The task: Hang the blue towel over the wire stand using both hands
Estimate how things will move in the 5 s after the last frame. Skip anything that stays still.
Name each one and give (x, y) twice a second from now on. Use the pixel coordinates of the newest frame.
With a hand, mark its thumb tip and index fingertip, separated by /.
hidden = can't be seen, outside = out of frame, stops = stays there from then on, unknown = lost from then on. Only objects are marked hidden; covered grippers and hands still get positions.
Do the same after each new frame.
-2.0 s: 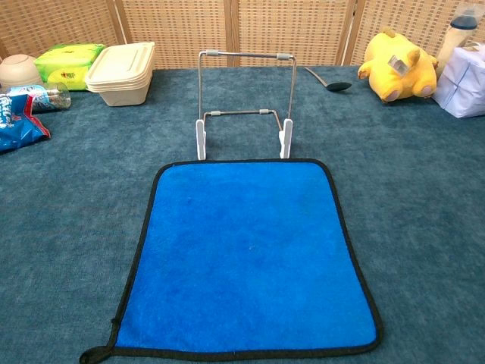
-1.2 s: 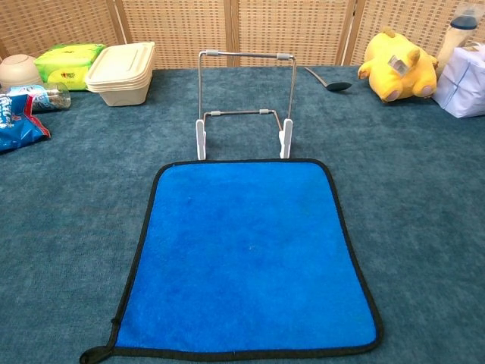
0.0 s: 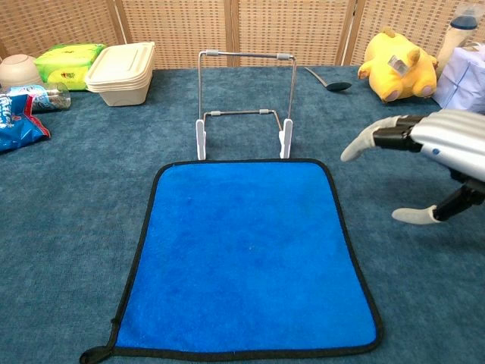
blue towel with black trim: (247, 259) (247, 259) (247, 259) (247, 259) (246, 259) (243, 259) (238, 259) stops
left robot hand: outside outside outside outside outside outside outside outside outside (48, 206)/(96, 148) (94, 232)/(141, 180)
right robot hand: (394, 215)/(343, 158) (378, 224)/(321, 167) (358, 229)/(301, 175) (350, 234)/(294, 180) (342, 235)/(284, 184) (322, 228)/(266, 182) (298, 219)/(257, 193) (298, 220)/(283, 217) (301, 226)/(287, 221) (297, 228)/(283, 223) (299, 230)/(286, 224)

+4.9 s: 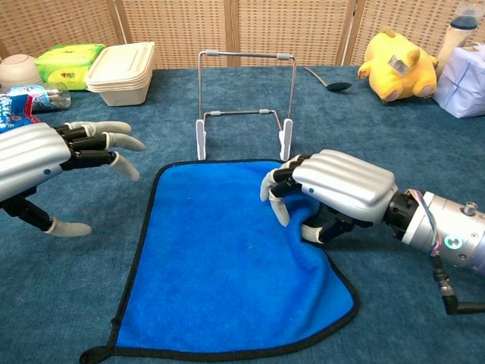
blue towel with black trim: (236, 259) (236, 259) (236, 259) (237, 259) (238, 259) (240, 258) (242, 257) (240, 247) (229, 202) (217, 130) (208, 56)
left robot hand: (89, 230)/(136, 177) (111, 239)/(158, 189) (130, 242)/(176, 195) (141, 243)/(187, 196) (151, 237)/(193, 193) (165, 232)/(201, 201) (175, 226)/(194, 212) (172, 210)/(182, 205) (140, 161)/(155, 151) (105, 83)/(120, 68) outside
right robot hand: (299, 230)/(286, 224) (300, 229)/(288, 223) (299, 228)/(287, 222) (300, 226)/(289, 220) (302, 225)/(290, 219) (304, 223)/(292, 217) (305, 222)/(294, 216) (306, 214)/(293, 207) (311, 172)/(294, 160) (318, 92)/(298, 77) outside

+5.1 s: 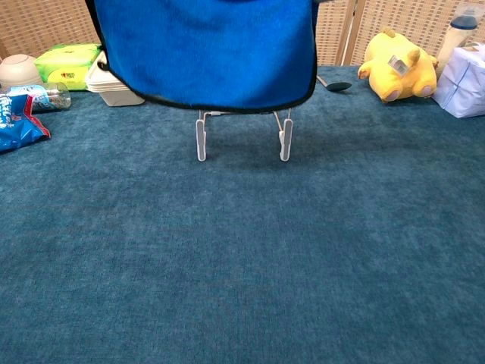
blue towel with black trim: (207, 42) (214, 14) (224, 12) (234, 27) (238, 42) (236, 51) (234, 55) (236, 57) (240, 58) (249, 56) (253, 56)
left robot hand: outside outside outside outside (154, 0)/(167, 0) (153, 6)/(165, 0) (151, 11)/(162, 0) (152, 16)/(162, 3) (156, 19)/(165, 5) (165, 19)/(174, 4) (168, 20)/(177, 5)
right robot hand: outside outside outside outside (319, 0)/(303, 0) (317, 8)/(303, 0) (316, 15)/(304, 4) (318, 16)/(306, 5) (322, 16)/(310, 5) (333, 14)/(320, 3) (338, 15)/(326, 4)

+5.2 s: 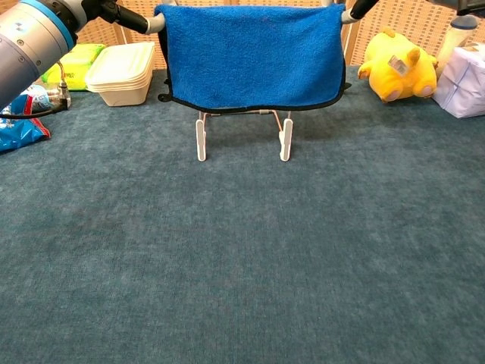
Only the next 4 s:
blue towel with black trim: (253, 57) (248, 56) (244, 56) (248, 68) (255, 97) stops
left robot hand: (167, 21)/(176, 7) (164, 20)/(172, 5) (159, 19)/(169, 4) (154, 23)/(167, 4) (140, 32)/(163, 0) (113, 18)/(138, 0) (70, 16)/(102, 0) outside outside
right robot hand: (339, 17)/(327, 5) (333, 17)/(321, 5) (329, 17)/(317, 6) (335, 25)/(317, 6) (351, 45)/(317, 6) (370, 39)/(336, 0) (402, 29)/(375, 1) (452, 28)/(433, 6) outside

